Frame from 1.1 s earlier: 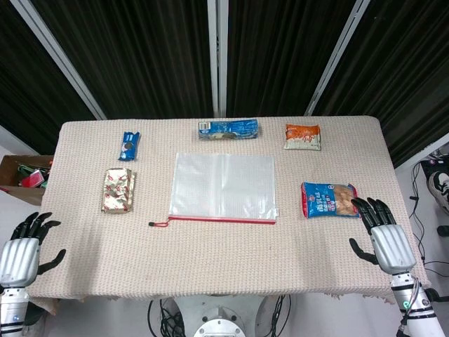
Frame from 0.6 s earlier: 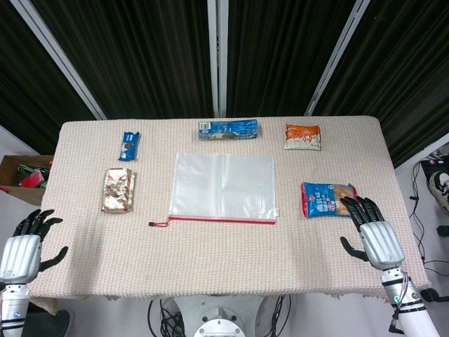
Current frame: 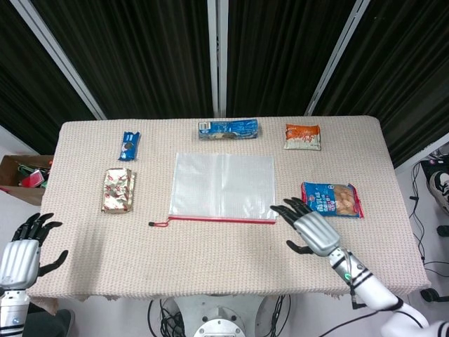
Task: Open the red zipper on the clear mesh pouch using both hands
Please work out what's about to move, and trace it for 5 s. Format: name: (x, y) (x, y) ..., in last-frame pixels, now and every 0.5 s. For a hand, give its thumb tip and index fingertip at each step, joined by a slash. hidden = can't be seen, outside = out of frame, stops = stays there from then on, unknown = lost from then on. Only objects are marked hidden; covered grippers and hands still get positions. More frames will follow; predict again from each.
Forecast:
left robot hand: (67, 251)/(62, 224) (67, 251)/(61, 224) (65, 251)/(59, 224) (65, 252)/(60, 224) (65, 253)/(59, 226) (63, 254)/(56, 228) (62, 255)/(55, 228) (63, 256)/(56, 229) (63, 256)/(56, 229) (62, 256)/(56, 230) (85, 248)/(82, 220)
right robot hand: (287, 242)/(271, 207) (219, 231)/(197, 211) (196, 230)/(174, 211) (200, 245)/(176, 229) (188, 240)/(167, 224) (172, 246)/(150, 229) (167, 249)/(149, 237) (163, 245)/(154, 239) (160, 245)/(151, 240) (161, 246)/(151, 240) (164, 245)/(155, 240)

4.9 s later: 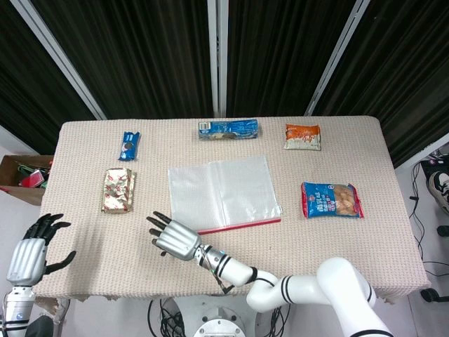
clear mesh pouch with red zipper: (222, 196) (223, 199) (221, 201) (220, 200) (220, 200) (217, 201) (214, 202) (213, 207) (203, 204) (197, 199) (197, 198)
left robot hand: (75, 252)/(70, 224) (126, 232)/(128, 204) (167, 234)/(175, 205) (174, 234)/(182, 208) (178, 233)/(184, 210) (180, 232)/(186, 212) (179, 228)/(180, 217) (174, 225)/(174, 216) (163, 213)/(161, 207) (149, 205)/(147, 201) (147, 208)/(145, 204)
right robot hand: (162, 246)/(153, 242) (171, 240)/(163, 234) (168, 235)/(159, 227) (172, 232)/(162, 224) (175, 230)/(166, 222) (181, 231)/(173, 224) (191, 232)/(185, 226) (197, 229)/(193, 224) (217, 228)/(214, 223) (245, 227)/(242, 223) (261, 229)/(259, 225)

